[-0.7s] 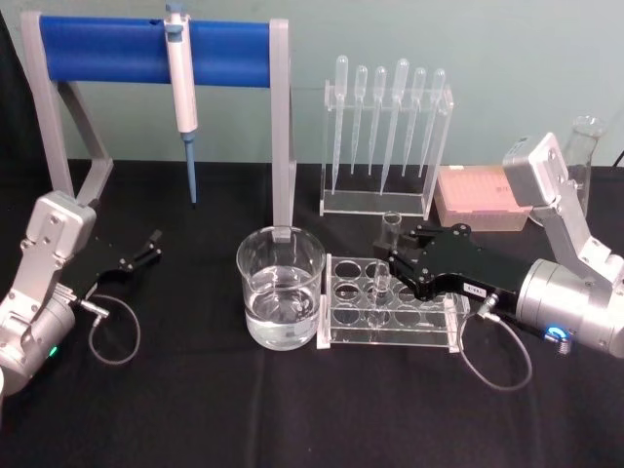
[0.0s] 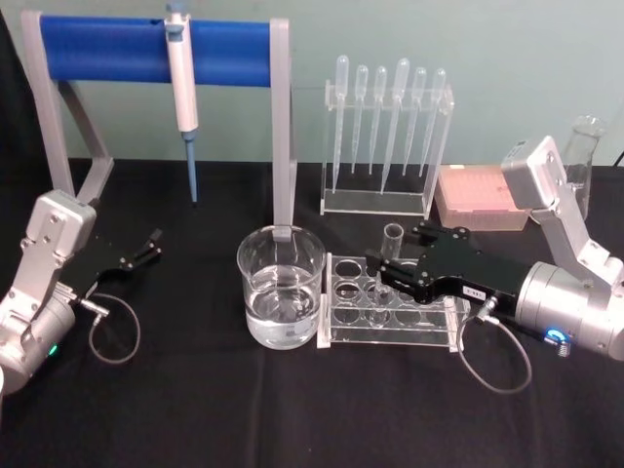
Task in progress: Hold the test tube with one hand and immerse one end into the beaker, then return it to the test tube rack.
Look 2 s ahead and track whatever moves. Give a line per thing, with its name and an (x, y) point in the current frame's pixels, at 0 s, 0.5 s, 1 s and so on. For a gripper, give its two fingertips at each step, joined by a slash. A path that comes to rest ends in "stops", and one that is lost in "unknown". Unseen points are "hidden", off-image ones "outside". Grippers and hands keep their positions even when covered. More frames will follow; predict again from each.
robot's right gripper: (373, 261)/(393, 238) (389, 211)/(435, 167) (473, 210)/(534, 183) (483, 246)/(542, 224) (483, 245)/(542, 223)

